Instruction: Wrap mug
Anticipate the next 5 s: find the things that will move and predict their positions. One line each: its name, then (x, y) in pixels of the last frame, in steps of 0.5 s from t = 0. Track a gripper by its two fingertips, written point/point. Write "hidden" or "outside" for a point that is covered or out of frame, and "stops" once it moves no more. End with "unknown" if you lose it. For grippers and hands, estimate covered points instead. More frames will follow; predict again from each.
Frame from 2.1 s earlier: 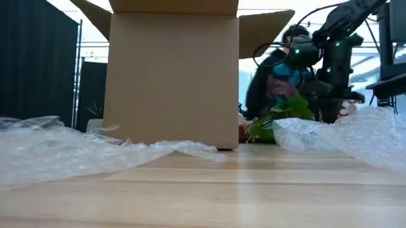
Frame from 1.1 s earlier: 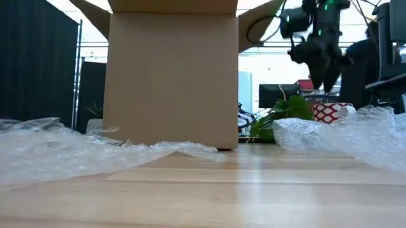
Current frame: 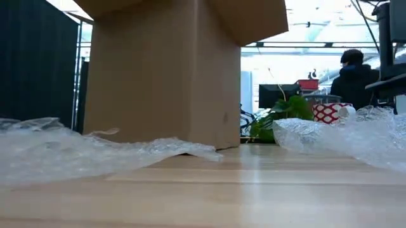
orange patterned white mug: hidden hidden hidden hidden hidden hidden (40, 88) (79, 91) (82, 88) (103, 95) (131, 99)
clear bubble wrap sheet: (60, 151) (60, 151) (60, 151) (60, 151) (55, 153) (54, 162) (91, 166) (127, 168) (152, 172) (181, 172) (198, 170)
right gripper: outside (311, 10)/(319, 16) (147, 81)/(168, 87) (172, 113)/(187, 113) (161, 134)/(172, 134) (160, 151)/(169, 151) (230, 147)/(239, 147) (267, 145)/(275, 146) (237, 151)/(245, 152) (245, 155)/(254, 156) (260, 152)/(269, 153)

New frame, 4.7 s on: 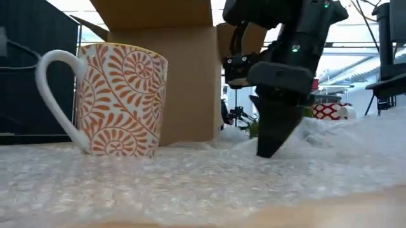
orange patterned white mug: (116, 99) (141, 99) (154, 99) (162, 101) (175, 103) (180, 104) (185, 103) (198, 89) (159, 48) (141, 81) (124, 96)
clear bubble wrap sheet: (193, 171) (201, 169) (208, 169) (219, 169) (231, 168) (235, 167) stops
right gripper: (258, 156)/(267, 157) (261, 149)/(271, 151) (273, 151)/(283, 154) (313, 161)/(323, 164) (309, 112)/(315, 111) (252, 69)/(262, 82) (201, 62)/(217, 92) (205, 72)/(216, 85) (173, 47)/(184, 62) (157, 74)/(169, 88) (141, 85)/(155, 102)
left gripper: outside outside outside (5, 151)/(11, 150) (3, 131)/(8, 130) (6, 114)/(11, 112) (12, 108)/(19, 106) (16, 106)/(23, 103) stops

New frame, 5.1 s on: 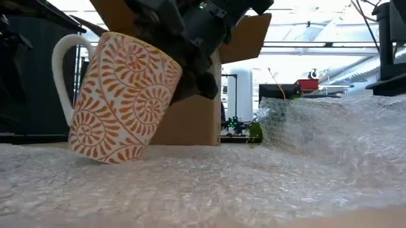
orange patterned white mug: (121, 97) (107, 101) (97, 103) stops
clear bubble wrap sheet: (235, 167) (235, 167) (235, 167) (235, 167) (235, 167) (234, 167) (234, 151) (223, 125) (209, 117) (215, 118) (219, 119)
right gripper: (138, 85)/(152, 103) (127, 71)/(142, 104) (124, 54)/(140, 73) (226, 82)/(236, 89) (286, 107)/(292, 106) (281, 123)/(287, 120) (251, 85)/(257, 87) (195, 29)/(202, 33) (148, 26)/(156, 31) (132, 37)/(140, 42) (130, 48)/(138, 52)
left gripper: (16, 106)/(23, 103) (16, 106)/(23, 103) (16, 106)/(23, 103) (18, 106)/(24, 103) (19, 106)/(25, 103) (19, 106)/(25, 103) (19, 106)/(25, 103) (19, 106)/(25, 103) (24, 103)/(31, 100) (47, 74)/(49, 72) (77, 25)/(69, 25)

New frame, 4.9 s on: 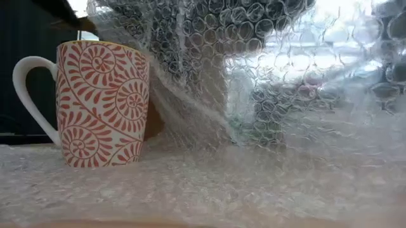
clear bubble wrap sheet: (219, 119) (219, 119) (219, 119) (219, 119) (218, 119) (213, 119) (202, 119) (199, 119) (196, 118) (192, 117) (188, 116)
right gripper: (130, 47)/(138, 52) (130, 49)/(138, 54) (130, 50)/(139, 55) (130, 45)/(142, 52) (130, 41)/(145, 51) outside outside (119, 34)/(132, 43) (113, 44)/(127, 52) (107, 50)/(119, 56) (101, 56)/(112, 59)
left gripper: (77, 25)/(69, 25) outside outside outside (103, 20)/(97, 23) (94, 22)/(88, 25) outside outside outside outside outside

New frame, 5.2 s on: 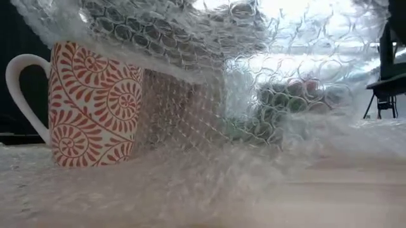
orange patterned white mug: (89, 103) (93, 103) (93, 103) (99, 104) (104, 104) (110, 104) (110, 104) (112, 106) (113, 106) (113, 106) (116, 105)
clear bubble wrap sheet: (187, 115) (181, 132) (181, 132) (187, 126) (193, 121) (200, 115) (200, 117) (187, 125) (187, 124) (186, 124) (178, 128)
right gripper: (100, 58)/(111, 61) (105, 73)/(115, 75) (105, 73)/(115, 75) (111, 71)/(122, 73) (117, 69)/(128, 71) (124, 67)/(134, 70) (124, 63)/(134, 68) (130, 41)/(146, 51) (130, 43)/(146, 53) (130, 48)/(146, 58) (132, 60)/(147, 68)
left gripper: outside outside outside outside outside (95, 54)/(86, 58) (95, 54)/(86, 58) (96, 62)/(88, 66) (96, 62)/(88, 66) (96, 62)/(88, 66) (101, 56)/(92, 60)

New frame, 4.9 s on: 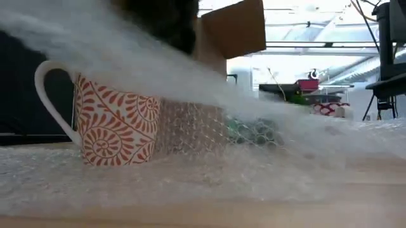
orange patterned white mug: (113, 106) (129, 101) (119, 106) (119, 106) (119, 106) (120, 111) (120, 116) (118, 114) (115, 110) (112, 106) (113, 104)
clear bubble wrap sheet: (178, 130) (181, 117) (184, 115) (177, 115) (170, 114) (163, 113) (157, 113) (153, 118) (150, 126) (148, 133) (146, 132)
right gripper: (130, 57)/(146, 67) (138, 71)/(149, 76) (127, 67)/(140, 73) (127, 68)/(140, 74) (127, 70)/(140, 76) (117, 77)/(131, 85) (107, 84)/(122, 93) (122, 98)/(136, 107) (143, 114)/(155, 122) (164, 130)/(174, 138) (171, 104)/(193, 124)
left gripper: (96, 62)/(88, 66) (117, 33)/(109, 37) outside outside (90, 62)/(81, 66) (87, 76)/(78, 79) (83, 89)/(74, 92) (88, 87)/(79, 90) (96, 80)/(87, 84) (103, 74)/(94, 77) (107, 71)/(97, 75)

